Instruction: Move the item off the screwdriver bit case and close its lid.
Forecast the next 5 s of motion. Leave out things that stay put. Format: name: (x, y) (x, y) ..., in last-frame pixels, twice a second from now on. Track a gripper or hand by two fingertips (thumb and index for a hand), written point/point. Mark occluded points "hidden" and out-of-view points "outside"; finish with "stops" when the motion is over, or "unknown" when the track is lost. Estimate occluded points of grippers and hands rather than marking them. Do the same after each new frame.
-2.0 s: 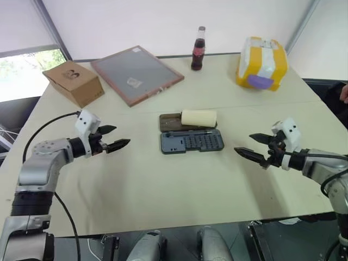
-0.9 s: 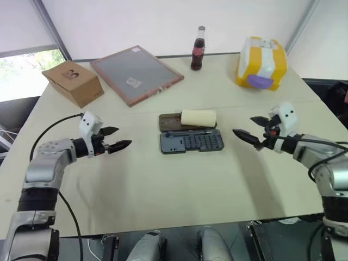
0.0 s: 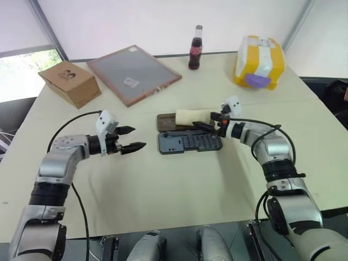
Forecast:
cream cylindrical roll: (193, 117) (191, 111) (233, 96) (282, 104) (282, 113) (283, 116) (285, 116) (282, 115) (275, 113) (277, 114) (279, 115)
dark screwdriver bit case: (189, 133) (188, 133) (186, 133) (186, 133) (187, 133) (189, 133) (191, 132) (189, 132) (184, 132) (190, 140) (181, 158)
left gripper: (135, 129)/(146, 144) (134, 128)/(145, 142) (140, 126)/(152, 140) (150, 122)/(162, 137) (148, 120)/(160, 135) (151, 116)/(162, 128) (165, 111)/(172, 120) (157, 113)/(166, 124) (144, 115)/(154, 131) (142, 121)/(154, 136) (147, 127)/(159, 143)
right gripper: (203, 112)/(192, 123) (196, 117)/(191, 120) (235, 105)/(231, 107) (282, 111)/(271, 113) (284, 120)/(260, 123) (266, 123)/(241, 127) (235, 110)/(214, 116) (224, 117)/(210, 119) (203, 117)/(202, 115) (208, 124)/(207, 122) (199, 136)/(198, 134)
human hand: (347, 101)/(345, 99) (347, 101)/(344, 99) (346, 101)/(342, 98) (345, 102)/(341, 98) (345, 103)/(340, 100) (346, 105)/(342, 102) outside outside (339, 99)/(334, 96) (343, 102)/(337, 98) (343, 102)/(337, 98)

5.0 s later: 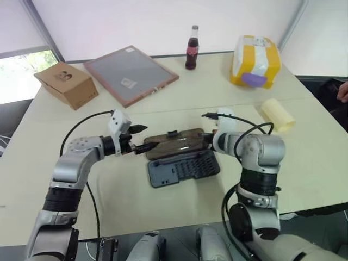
cream cylindrical roll: (279, 115) (279, 115) (279, 115) (279, 115) (279, 115) (279, 115) (280, 115) (280, 115) (284, 117) (287, 118) (287, 120)
dark screwdriver bit case: (181, 158) (188, 150) (182, 163) (183, 163) (172, 173) (175, 169) (176, 169) (175, 169) (178, 169) stops
left gripper: (147, 127)/(159, 143) (149, 128)/(161, 143) (151, 129)/(162, 146) (150, 130)/(162, 146) (150, 130)/(162, 146) (150, 130)/(161, 146) (150, 130)/(162, 146) (155, 152)/(158, 166) (158, 172)/(159, 179) (157, 184)/(158, 188) (158, 189)/(158, 192)
right gripper: (199, 136)/(198, 134) (210, 133)/(209, 134) (202, 144)/(201, 142) (204, 146)/(203, 145) (194, 149)/(193, 150) (198, 149)/(197, 150) (197, 158)/(195, 148) (237, 134)/(215, 140) (220, 134)/(204, 143) (206, 135)/(195, 147) (195, 135)/(191, 144)
human hand: (343, 102)/(337, 98) (344, 102)/(338, 99) (344, 103)/(338, 99) (344, 103)/(338, 100) (339, 97)/(334, 94) (326, 84)/(321, 82) outside outside outside outside outside

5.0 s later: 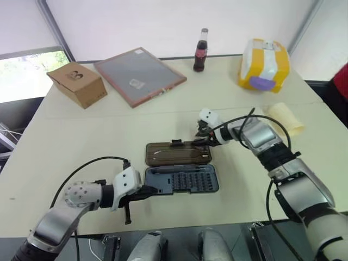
cream cylindrical roll: (287, 120) (288, 122) (288, 121) (286, 120) (286, 119) (286, 119) (287, 119) (289, 119) (292, 120) stops
dark screwdriver bit case: (181, 168) (182, 169) (182, 167) (179, 168) (177, 170) (178, 170) (179, 169) (181, 171) (183, 177) (185, 181) (185, 178)
left gripper: (158, 189)/(158, 192) (158, 189)/(158, 192) (161, 188)/(161, 190) (155, 165)/(155, 167) (148, 137)/(149, 139) (138, 132)/(139, 134) (149, 145)/(149, 147) (153, 143)/(153, 145) (162, 139)/(162, 141) (173, 140)/(173, 142) (177, 162)/(176, 163)
right gripper: (195, 135)/(191, 144) (194, 144)/(193, 147) (196, 138)/(196, 140) (194, 138)/(194, 140) (193, 138)/(193, 141) (192, 138)/(192, 140) (194, 129)/(193, 141) (194, 130)/(192, 154) (187, 165)/(186, 178) (183, 198)/(183, 201) (179, 192)/(178, 195)

